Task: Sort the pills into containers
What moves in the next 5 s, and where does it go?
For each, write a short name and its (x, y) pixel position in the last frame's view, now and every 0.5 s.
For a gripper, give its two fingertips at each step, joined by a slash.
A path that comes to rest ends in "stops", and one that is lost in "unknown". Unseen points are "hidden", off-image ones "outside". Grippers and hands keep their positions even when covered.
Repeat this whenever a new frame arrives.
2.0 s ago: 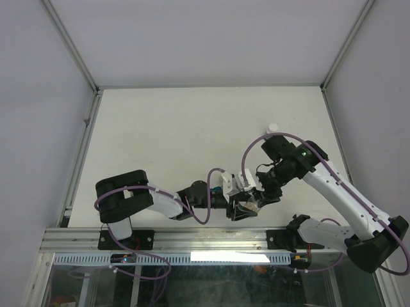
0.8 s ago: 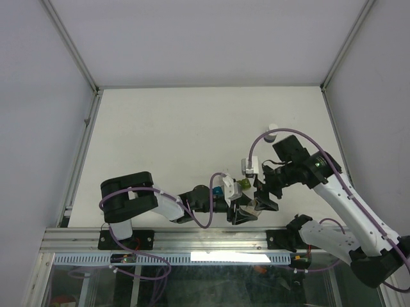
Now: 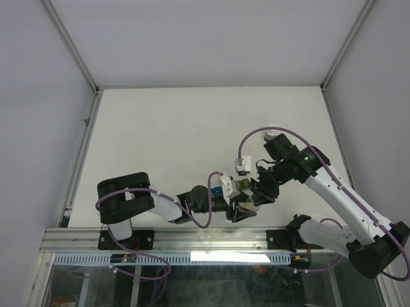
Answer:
robot's right gripper: (254, 203)/(254, 195) (258, 205)/(253, 197) (260, 209)/(248, 185) (256, 212)/(254, 190) (254, 206)/(254, 198) (260, 208)/(254, 200) (263, 213)/(251, 199) (261, 215)/(254, 189) (256, 209)/(256, 187) (254, 208)/(255, 188) (255, 204)/(254, 196)

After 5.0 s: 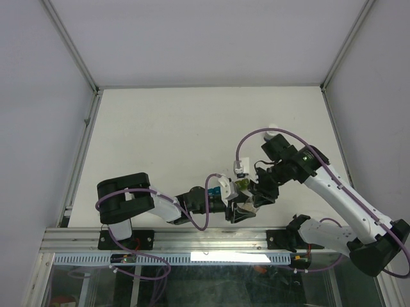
clear pill bottle: (249, 206) (250, 206) (250, 209) (251, 210) (250, 208) (249, 206) (249, 208) (247, 210) (244, 205) (241, 200) (238, 181)
small orange bottle cap: hidden hidden hidden (258, 205) (255, 205) hidden hidden hidden hidden hidden (275, 174)
robot's left gripper: (253, 202)/(256, 214) (255, 201)/(257, 214) (255, 205)/(256, 217) (254, 207)/(254, 219) (254, 204)/(255, 216) (253, 201)/(256, 213) (255, 202)/(256, 214) (253, 208)/(254, 220) (246, 202)/(248, 213) (243, 198)/(246, 208) (243, 182)/(248, 192)
robot's right gripper: (255, 204)/(254, 196) (260, 204)/(253, 195) (261, 209)/(251, 195) (262, 212)/(254, 185) (253, 205)/(255, 185) (253, 204)/(255, 190) (257, 205)/(253, 195) (259, 194)/(253, 185) (271, 180)/(275, 174) (269, 178)/(279, 166) (260, 165)/(271, 142)

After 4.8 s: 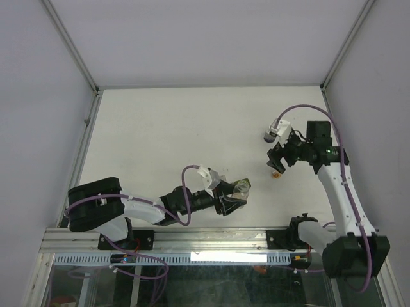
clear pill bottle: (240, 191) (235, 161) (241, 142) (247, 139) (252, 137) (253, 139) (253, 142) (253, 146) (254, 148) stops
robot's left gripper: (242, 190)/(246, 200) (236, 158)/(243, 166) (241, 140)/(250, 143) (252, 138)/(262, 140) (251, 138)/(264, 140) (240, 134)/(257, 138) (245, 138)/(257, 141) (247, 140)/(254, 142) (247, 140)/(256, 142) (249, 144)/(259, 146) (250, 144)/(259, 146)
robot's right gripper: (268, 163)/(279, 147) (256, 166)/(263, 141) (251, 167)/(257, 143) (247, 154)/(255, 136) (249, 151)/(254, 140) (248, 153)/(253, 141) (248, 155)/(252, 143) (248, 160)/(252, 147) (248, 164)/(254, 144) (248, 160)/(256, 141) (246, 158)/(251, 146)

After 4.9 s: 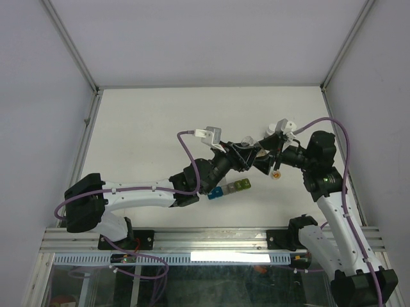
clear pill bottle: (254, 149) (257, 147) (269, 113) (266, 122) (263, 132) (248, 166) (239, 184) (237, 184) (236, 185) stops
robot's left gripper: (250, 144)/(259, 146) (242, 145)/(261, 152) (212, 149)/(228, 166) (207, 154)/(222, 169) (203, 160)/(217, 175) (200, 162)/(217, 176) (186, 161)/(206, 171) (180, 161)/(199, 168) (180, 163)/(198, 169) stops
robot's right gripper: (246, 159)/(252, 145) (250, 157)/(255, 145) (259, 121)/(262, 112) (273, 112)/(278, 94) (253, 143)/(256, 129) (250, 185)/(249, 173) (242, 190)/(241, 179) stops

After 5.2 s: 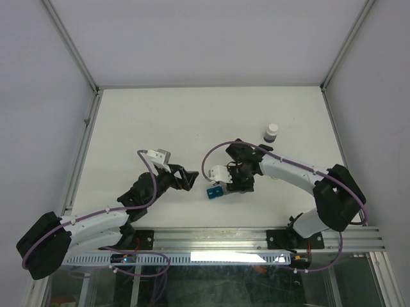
clear pill bottle: (233, 184) (232, 184) (231, 184) (231, 184) (231, 184) (231, 184) (232, 184) (235, 184) (240, 163) (243, 151) (249, 149)
robot's left gripper: (180, 166)/(197, 172) (180, 165)/(197, 171) (180, 165)/(197, 171) (179, 166)/(197, 172) (179, 166)/(196, 172) (179, 166)/(196, 172) (179, 165)/(196, 171) (181, 165)/(196, 173) (193, 166)/(201, 175) (220, 154)/(228, 163) (235, 150)/(243, 159)
robot's right gripper: (242, 191)/(239, 180) (242, 191)/(240, 180) (242, 190)/(239, 179) (241, 190)/(239, 179) (242, 190)/(239, 179) (243, 190)/(240, 179) (243, 191)/(240, 180) (242, 191)/(241, 180) (239, 174)/(242, 162) (243, 156)/(247, 145) (243, 160)/(246, 148)

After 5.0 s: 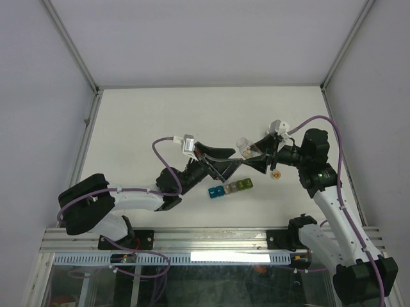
clear pill bottle: (249, 149) (249, 150) (249, 150) (247, 150) (247, 152) (246, 150) (245, 153) (244, 156) (243, 165) (241, 176) (239, 185)
robot's left gripper: (234, 150)/(243, 159) (242, 148)/(251, 155) (249, 145)/(254, 149) (246, 143)/(252, 149) (245, 146)/(252, 151) (245, 145)/(254, 153) (249, 148)/(257, 157) (250, 149)/(256, 156) (235, 155)/(243, 166) (237, 179)/(239, 192) (240, 181)/(241, 194)
robot's right gripper: (243, 160)/(246, 148) (242, 160)/(246, 148) (242, 161)/(246, 149) (242, 167)/(248, 149) (244, 164)/(248, 152) (244, 163)/(246, 153) (243, 165)/(245, 154) (243, 167)/(245, 155) (250, 184)/(250, 159) (249, 188)/(244, 164) (241, 190)/(238, 175)

